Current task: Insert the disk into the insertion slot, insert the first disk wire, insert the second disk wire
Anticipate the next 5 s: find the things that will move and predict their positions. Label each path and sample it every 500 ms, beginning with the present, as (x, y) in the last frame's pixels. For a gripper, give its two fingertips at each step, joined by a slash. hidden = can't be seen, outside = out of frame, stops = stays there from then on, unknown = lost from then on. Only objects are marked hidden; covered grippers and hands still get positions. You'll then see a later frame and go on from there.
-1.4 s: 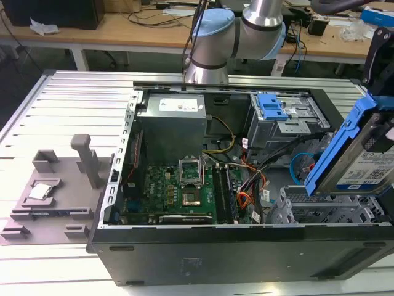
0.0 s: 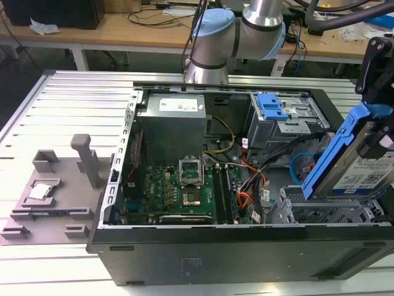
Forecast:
hard disk in blue caddy: (370, 155) (365, 152) (359, 149) (354, 147) (350, 144) (348, 145) (346, 148) (347, 152) (347, 157) (345, 161) (343, 165)
gripper: (361, 130)/(372, 145) (355, 131)/(366, 146) (350, 131)/(360, 146) (346, 126)/(356, 140) (342, 122)/(352, 136) (340, 123)/(350, 137) (338, 126)/(348, 139) (339, 129)/(349, 143) (341, 134)/(351, 149) (339, 139)/(348, 154) (337, 142)/(346, 157)

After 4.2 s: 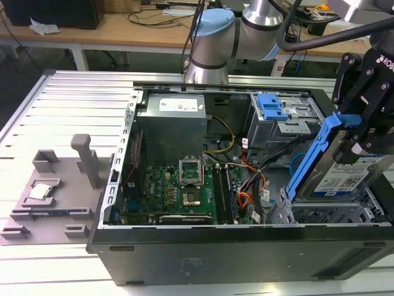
hard disk in blue caddy: (347, 159) (344, 163) (342, 166) (341, 167) (340, 169) (339, 170) (338, 171) (337, 173) (336, 175) stops
gripper: (341, 136)/(351, 150) (338, 141)/(347, 155) (336, 143)/(345, 157) (335, 145)/(344, 159) (334, 147)/(343, 161) (333, 148)/(342, 162) (332, 149)/(341, 163) (331, 150)/(340, 164) (330, 152)/(339, 166) stops

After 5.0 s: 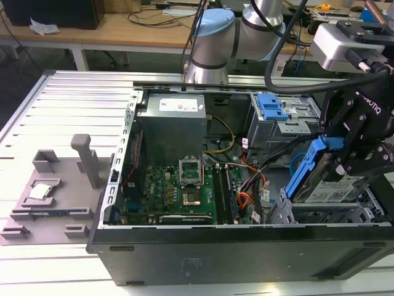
hard disk in blue caddy: (334, 176) (319, 202) (310, 217) stops
gripper: (329, 154)/(337, 169) (328, 153)/(338, 170) (329, 155)/(337, 168) (332, 162)/(333, 162) (332, 162)/(332, 162) (334, 161)/(334, 162) (341, 160)/(341, 161) (349, 160)/(349, 160) (351, 162)/(351, 162) stops

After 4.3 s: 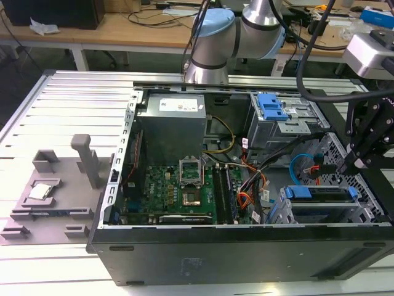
gripper: (351, 162)/(351, 162) (351, 162)/(352, 162) (351, 162)/(352, 162) (350, 160)/(353, 164) (347, 154)/(357, 170) (341, 146)/(351, 161) (335, 148)/(345, 163) (331, 152)/(340, 167) (329, 154)/(338, 169) (329, 156)/(338, 170) (332, 161)/(334, 165)

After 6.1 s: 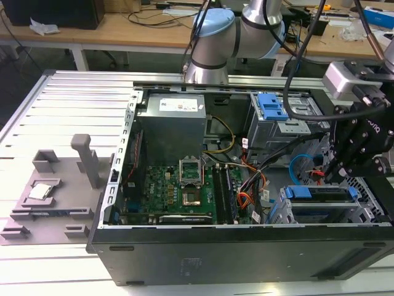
black power connector with orange wires: (331, 176) (331, 180) (331, 183) (332, 185) stops
gripper: (336, 166)/(338, 170) (336, 170)/(338, 174) (338, 173)/(340, 176) (338, 174)/(340, 178) (338, 175)/(341, 179) (339, 176)/(341, 180) (338, 177)/(340, 181) (338, 177)/(340, 181) (337, 176)/(341, 183) (343, 166)/(348, 174) (350, 161)/(350, 161)

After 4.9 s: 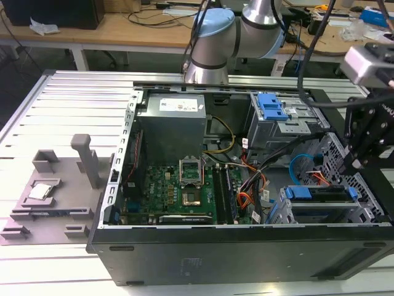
gripper: (349, 162)/(349, 163) (354, 156)/(354, 156) (354, 156)/(354, 156) (354, 155)/(354, 156) (354, 155)/(354, 156) (353, 154)/(356, 157) (351, 150)/(359, 160) (351, 151)/(359, 160) (346, 144)/(354, 153) (342, 138)/(350, 147) (336, 138)/(344, 147)

